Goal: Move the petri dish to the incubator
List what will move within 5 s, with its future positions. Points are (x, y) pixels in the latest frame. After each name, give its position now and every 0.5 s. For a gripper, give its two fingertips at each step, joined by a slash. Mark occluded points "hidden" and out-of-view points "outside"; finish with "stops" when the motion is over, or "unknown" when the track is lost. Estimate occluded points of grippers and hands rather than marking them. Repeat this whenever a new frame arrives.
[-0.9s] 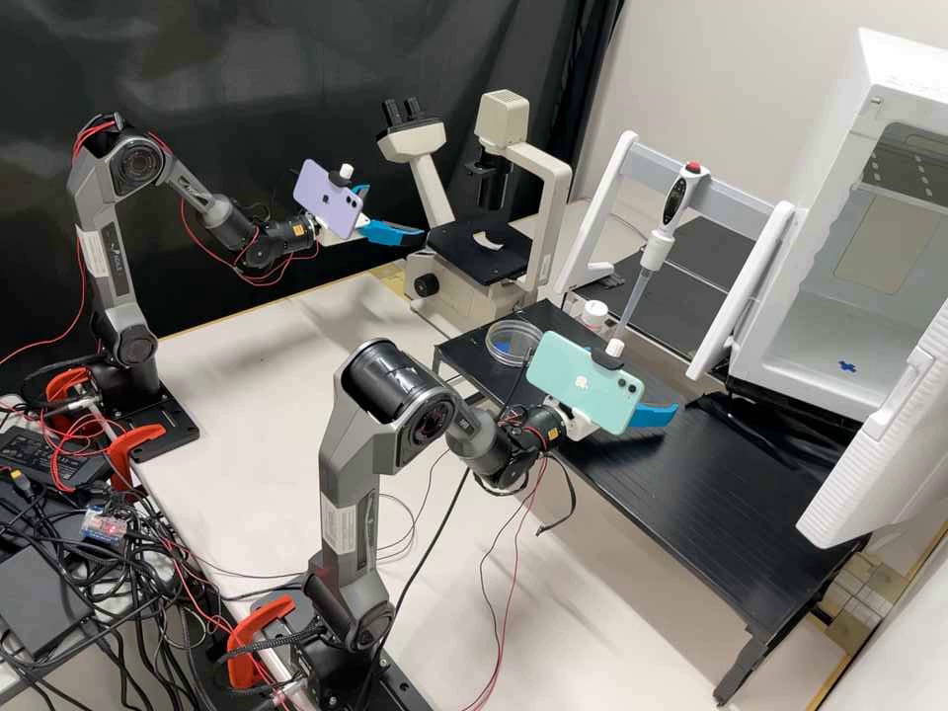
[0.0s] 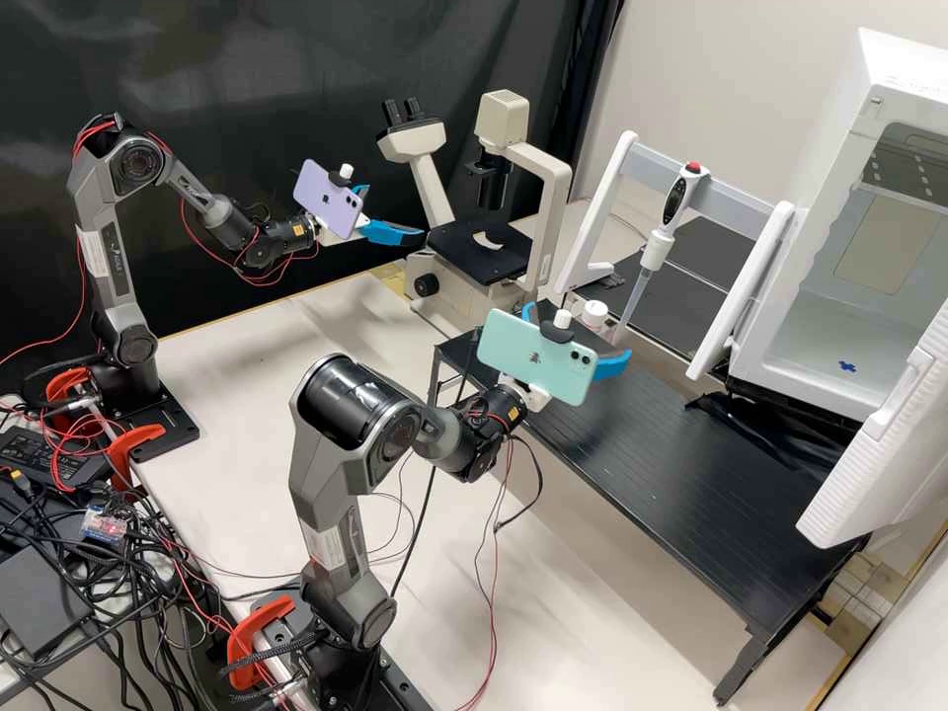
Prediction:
clear petri dish: hidden hidden hidden (514, 342) (517, 342) (519, 341) (616, 371) (762, 398) hidden hidden hidden
robot's right gripper: (625, 362)/(537, 314) (562, 343)/(472, 314) (543, 353)/(490, 336) (545, 354)/(491, 337) (547, 355)/(494, 338) (548, 355)/(494, 338) (642, 390)/(588, 361) (803, 426)/(746, 382) (893, 391)/(834, 348) (893, 387)/(839, 346) (882, 383)/(830, 344)

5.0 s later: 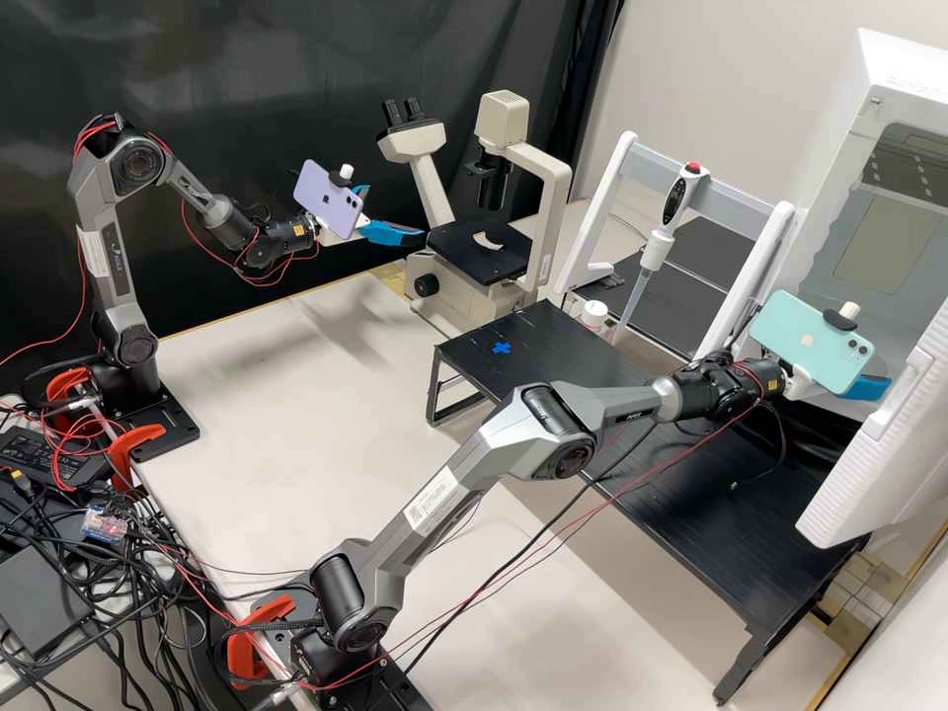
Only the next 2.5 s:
robot's right gripper: (882, 383)/(829, 344) (904, 409)/(820, 346) (895, 412)/(809, 351) (891, 425)/(801, 361) (832, 398)/(737, 323) (685, 362)/(589, 299)

